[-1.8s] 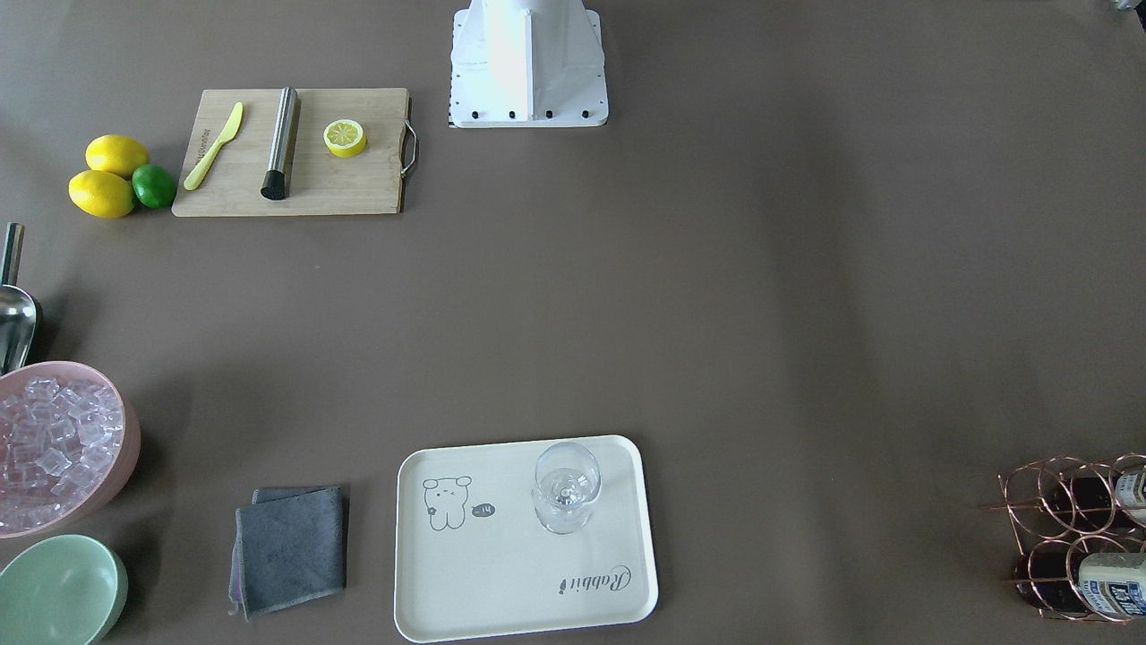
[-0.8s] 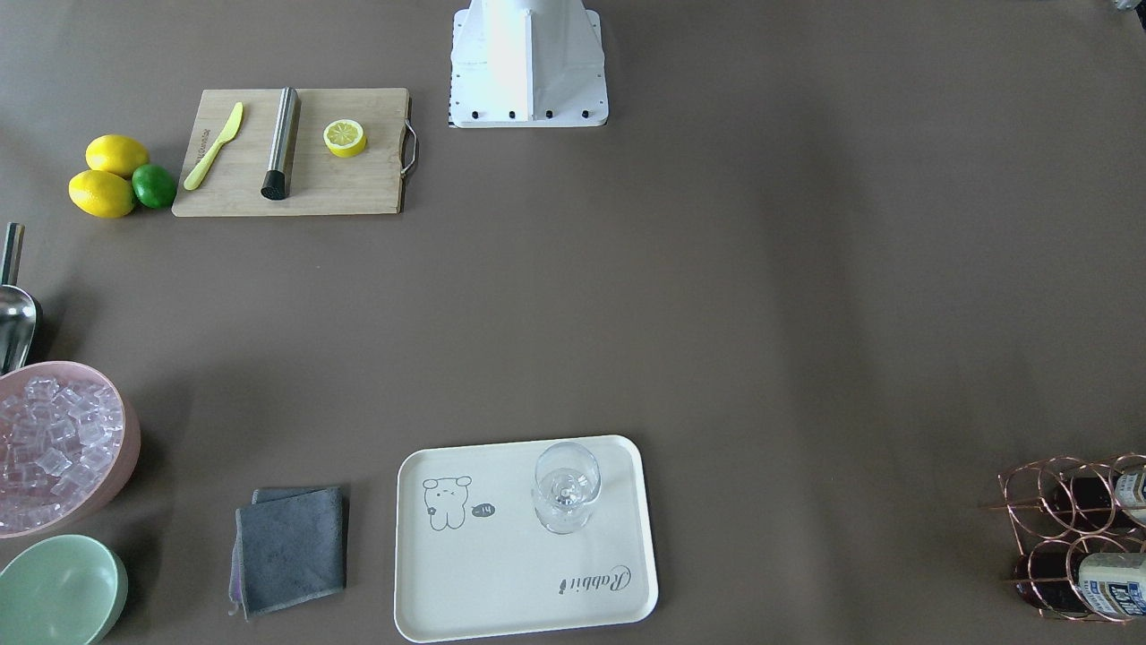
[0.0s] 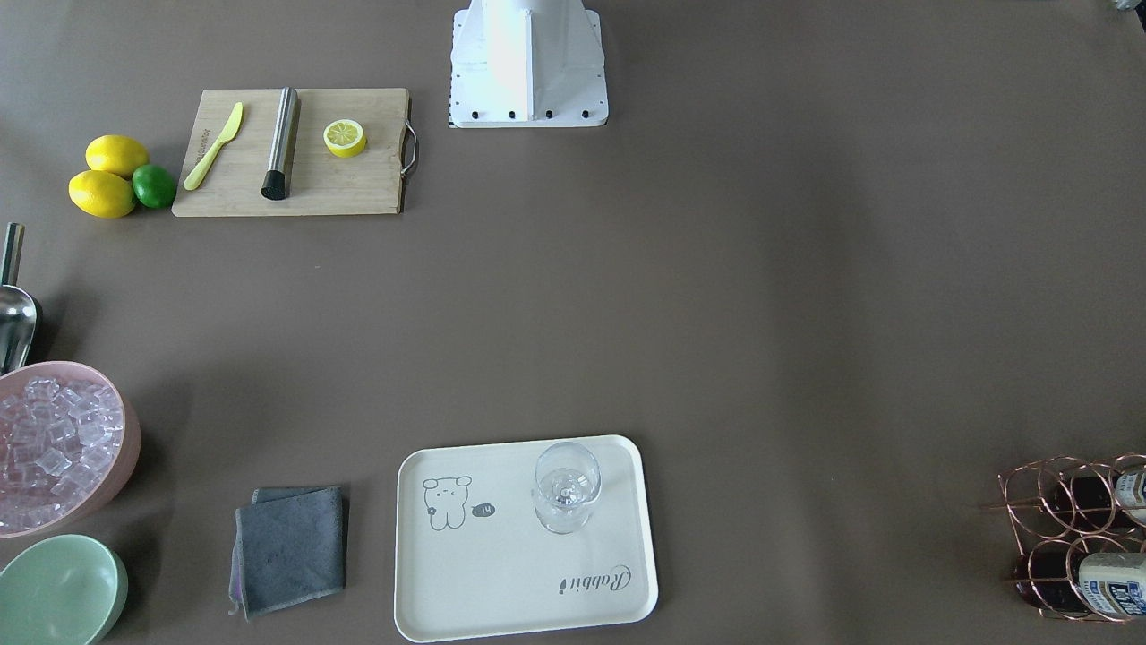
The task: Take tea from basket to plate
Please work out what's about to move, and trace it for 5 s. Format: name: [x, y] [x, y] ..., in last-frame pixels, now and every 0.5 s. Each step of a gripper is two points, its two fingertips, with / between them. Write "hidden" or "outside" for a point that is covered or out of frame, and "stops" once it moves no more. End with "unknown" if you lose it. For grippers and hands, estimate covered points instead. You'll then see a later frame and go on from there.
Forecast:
copper wire basket: [1092, 536] [1092, 536] [1092, 536] [1092, 536] [1092, 536] [1092, 536] [1092, 536] [1092, 536] [1092, 536] [1096, 524] [1102, 504]
tea bottle with white cap: [1096, 580] [1096, 580] [1096, 580] [1096, 580] [1096, 580] [1096, 580] [1096, 580] [1096, 580] [1096, 580] [1099, 570] [1104, 552]
tea bottle with white cap: [1110, 500] [1110, 500] [1110, 500] [1110, 500] [1110, 500] [1110, 500] [1110, 500] [1110, 500] [1110, 500] [1115, 488] [1124, 468]

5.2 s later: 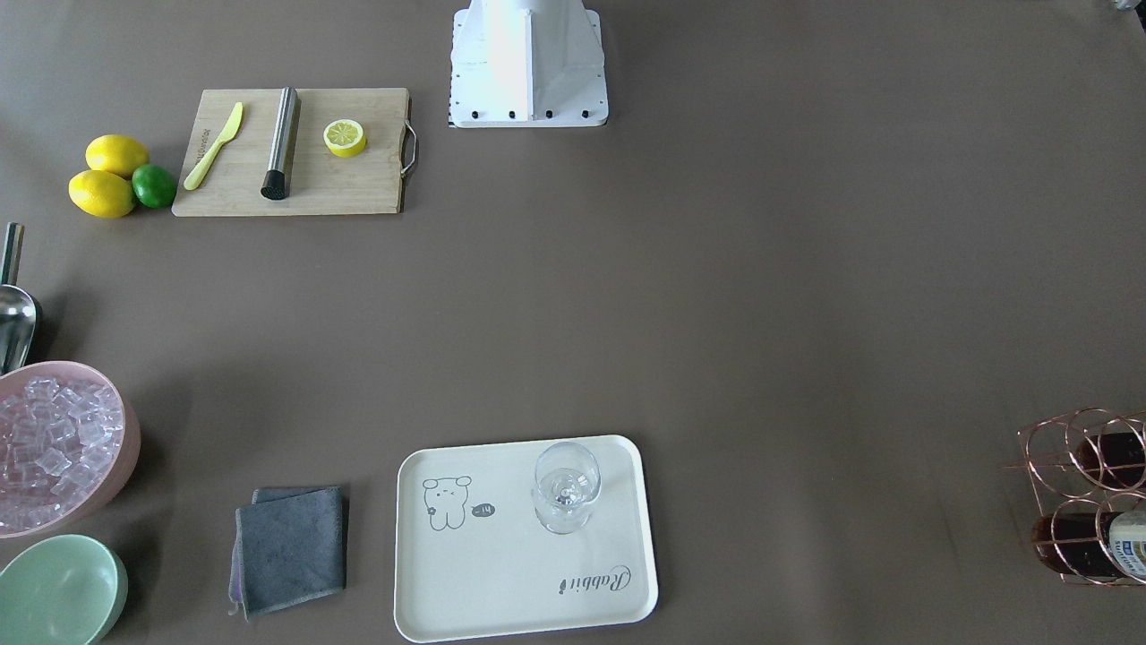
copper wire basket: [1105, 495] [1079, 373] [933, 340] [805, 311] [690, 281] [616, 258] [576, 241] [551, 248] [548, 260] [569, 263] [561, 259]
tea bottle with white cap: [1107, 543] [1079, 422] [894, 370] [748, 335] [628, 307] [550, 285] [508, 270] [484, 275] [482, 284] [504, 285] [497, 281]
tea bottle with white cap: [1128, 459] [1106, 334] [949, 298] [814, 269] [694, 242] [617, 221] [575, 207] [551, 213] [547, 224] [560, 229] [558, 224]
tea bottle with white cap: hidden hidden [974, 376] [897, 352] [777, 313] [698, 286] [654, 269] [631, 276] [628, 281] [644, 268] [637, 276]
robot's left gripper: outside outside [1104, 236]/[1116, 254] [864, 209]/[870, 225] [717, 175]/[720, 191] [629, 157]/[631, 171] [582, 137]/[583, 151] [563, 145]/[565, 160] [567, 170]/[569, 184] [565, 180]/[566, 194] [569, 169]/[570, 183]
robot's right gripper: outside outside outside outside outside outside outside outside outside outside [13, 277]/outside

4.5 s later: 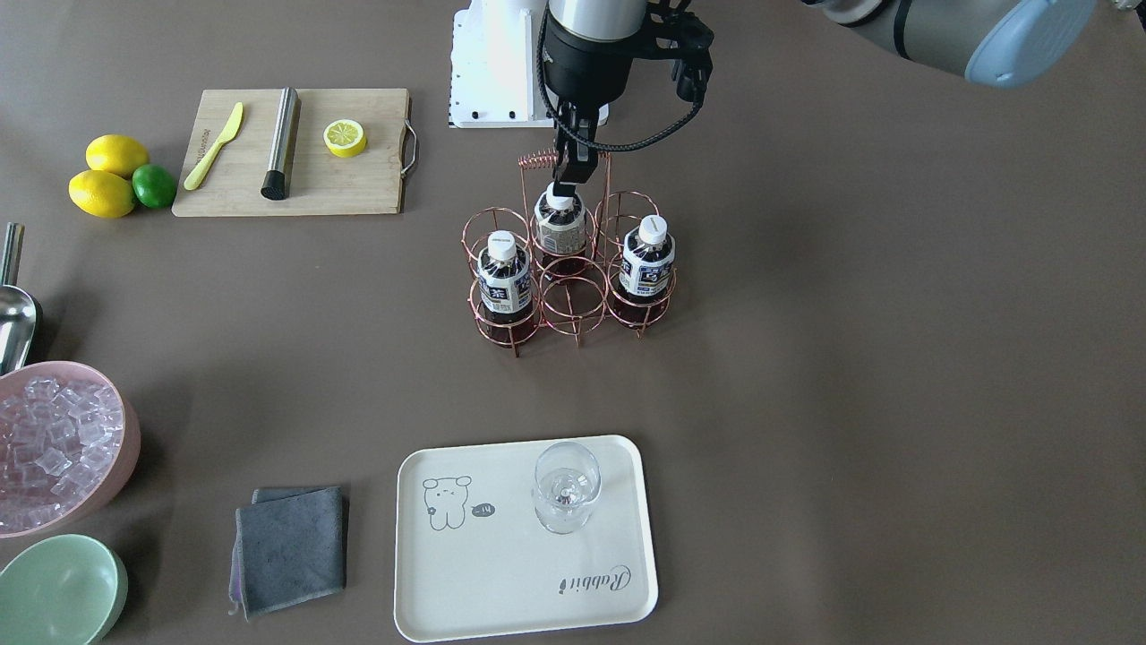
tea bottle with white cap: [505, 285] [497, 281] [491, 278] [491, 278] [491, 278] [491, 278] [491, 278] [491, 278] [491, 277] [492, 272] [488, 263]
robot's right gripper: outside [4, 277]/outside [97, 315]/[23, 365] [184, 347]/[124, 414] [327, 283]/[287, 362] [410, 213]/[386, 290] [458, 168]/[440, 244] [483, 189]/[465, 261] [509, 205]/[492, 270] [519, 214]/[507, 261] [515, 224]/[508, 250]

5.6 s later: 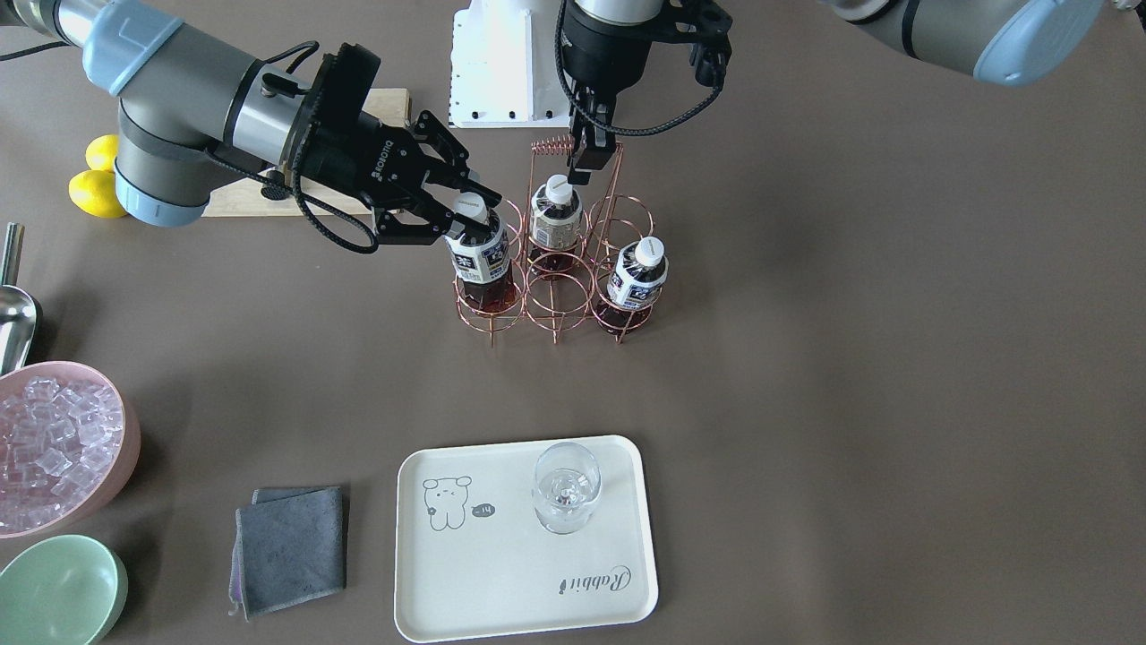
copper wire basket: [555, 256] [555, 256] [554, 258] [554, 259] [553, 260] [552, 261] [552, 261] [604, 276] [678, 296] [757, 317] [892, 342]
tea bottle with white cap: [480, 251] [468, 229] [418, 333] [365, 443] [366, 487] [404, 483] [442, 479] stops
tea bottle with white cap: [555, 224] [555, 224] [554, 225] [554, 225] [553, 226] [552, 227] [552, 227] [605, 239] [680, 255] [762, 272] [911, 301]
tea bottle with white cap: [634, 283] [634, 283] [633, 283] [632, 283] [632, 284] [632, 285] [632, 286] [691, 302] [776, 324] [865, 347] [1006, 389]
robot's left gripper: [579, 168]/[580, 182] [579, 170]/[580, 184] [576, 172]/[578, 186] [574, 177]/[575, 191] [576, 186]/[578, 200] [578, 193]/[580, 207] [576, 193]/[578, 207] [581, 192]/[582, 206] [666, 187]/[670, 202] [898, 213]/[907, 230] [1132, 278]/[1143, 299]
robot's right gripper: [499, 205]/[491, 233] [486, 166]/[473, 197] [400, 254]/[376, 290] [352, 443]/[319, 479] [424, 466]/[397, 496] [471, 450]/[448, 475] [472, 450]/[450, 475] [479, 430]/[435, 480] [461, 417]/[400, 489] [371, 413]/[306, 483] [230, 430]/[158, 491]

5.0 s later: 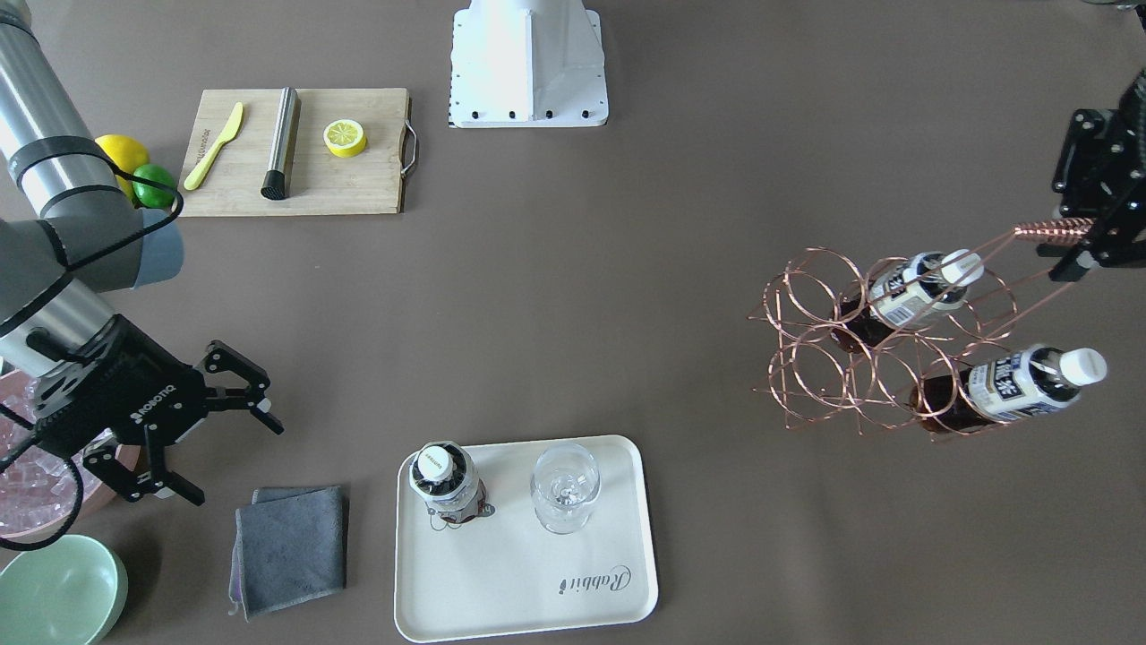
copper wire basket: [888, 339] [1039, 453] [1087, 489] [1087, 488] [1087, 487] [1094, 511] [1095, 525] [1093, 534] stops
tea bottle with white cap: [906, 297] [1067, 413] [1115, 451] [1111, 452] [1107, 453] [1117, 474] [1117, 487] [1112, 497] stops
robot's left gripper: [1126, 276]/[1137, 296] outside outside outside outside outside outside outside outside [1140, 250]/[1121, 293] [1088, 235]/[1039, 253]
robot's right gripper: [235, 430]/[163, 492] [105, 374]/[37, 420] [37, 302]/outside outside outside outside outside stops

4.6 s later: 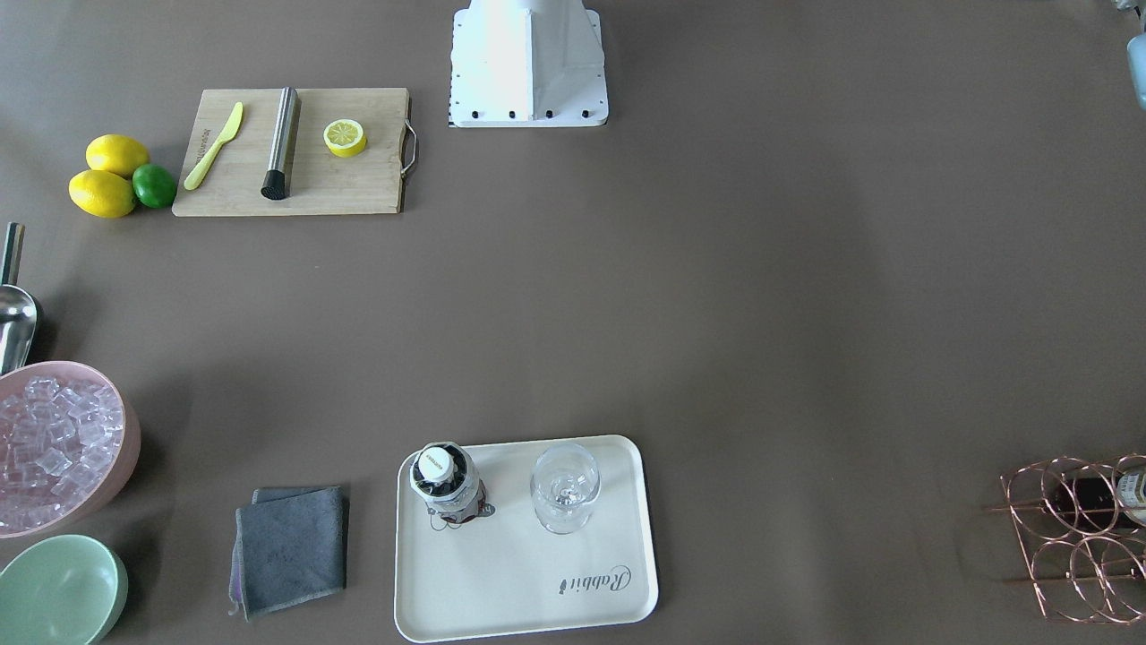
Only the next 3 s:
robot's left gripper: [1120, 248]/[1097, 287] [1091, 234]/[1037, 247] [1112, 238]/[1046, 233] outside/[1101, 239] outside outside outside

